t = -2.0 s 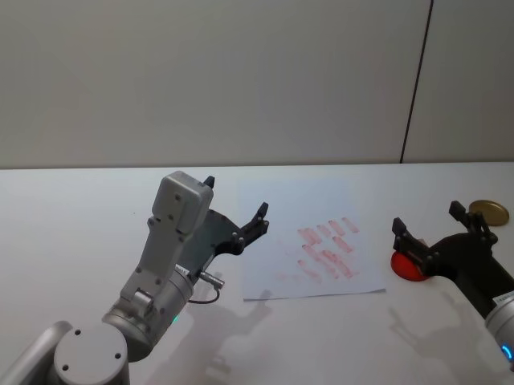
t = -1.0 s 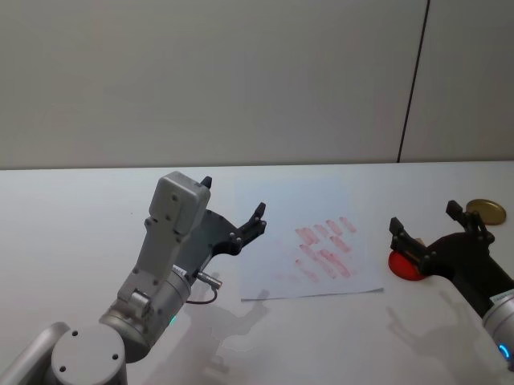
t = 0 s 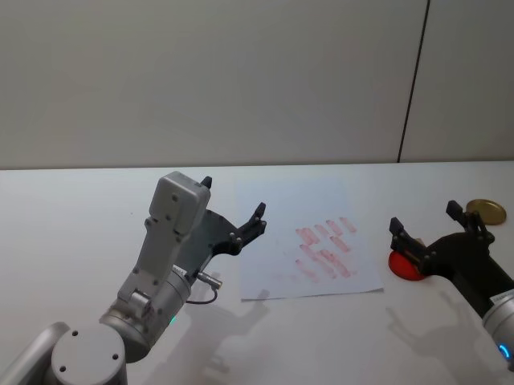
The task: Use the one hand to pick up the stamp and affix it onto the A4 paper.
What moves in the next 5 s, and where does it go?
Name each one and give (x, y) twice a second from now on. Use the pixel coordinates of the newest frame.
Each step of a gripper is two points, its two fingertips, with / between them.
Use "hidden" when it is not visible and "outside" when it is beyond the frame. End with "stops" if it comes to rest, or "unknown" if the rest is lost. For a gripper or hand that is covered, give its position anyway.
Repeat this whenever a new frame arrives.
wooden stamp: (422, 257) (422, 257) (422, 257) (422, 257) (422, 257) (421, 257) (417, 257) (416, 259) (413, 249) (397, 218) (362, 218)
robot's right gripper: (394, 224)/(447, 206) (408, 221)/(462, 208) (419, 221)/(472, 214) (412, 228)/(462, 221) (402, 239)/(444, 233) (404, 245)/(423, 242) (407, 248)/(417, 247) (408, 253)/(418, 251) (403, 245)/(414, 243) (386, 203)/(397, 200) (347, 206)/(357, 201)

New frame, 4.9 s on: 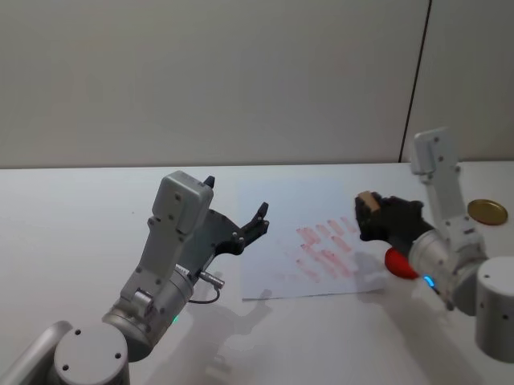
wooden stamp: (369, 213) (335, 235) (318, 251) (307, 261) (307, 262) (308, 260) (309, 259) (322, 242) (354, 204) (378, 214) (401, 237)
robot's right gripper: (356, 201)/(366, 197) (321, 226)/(331, 221) (301, 244)/(310, 239) (294, 256)/(303, 251) (294, 262)/(303, 257) (292, 268)/(300, 263) (292, 268)/(301, 263) (302, 231)/(311, 226) (335, 191)/(345, 187) (376, 201)/(387, 198) (392, 230)/(403, 227)

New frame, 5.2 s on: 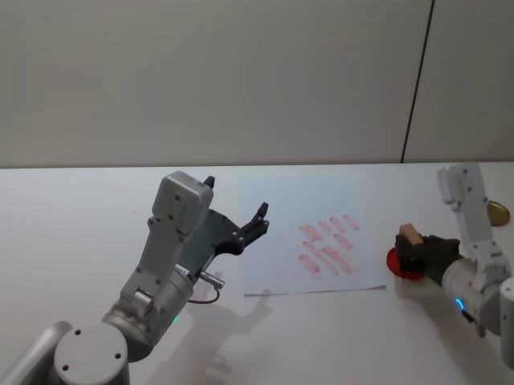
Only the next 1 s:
robot's right gripper: (395, 238)/(406, 235) (391, 243)/(412, 238) (385, 229)/(428, 217)

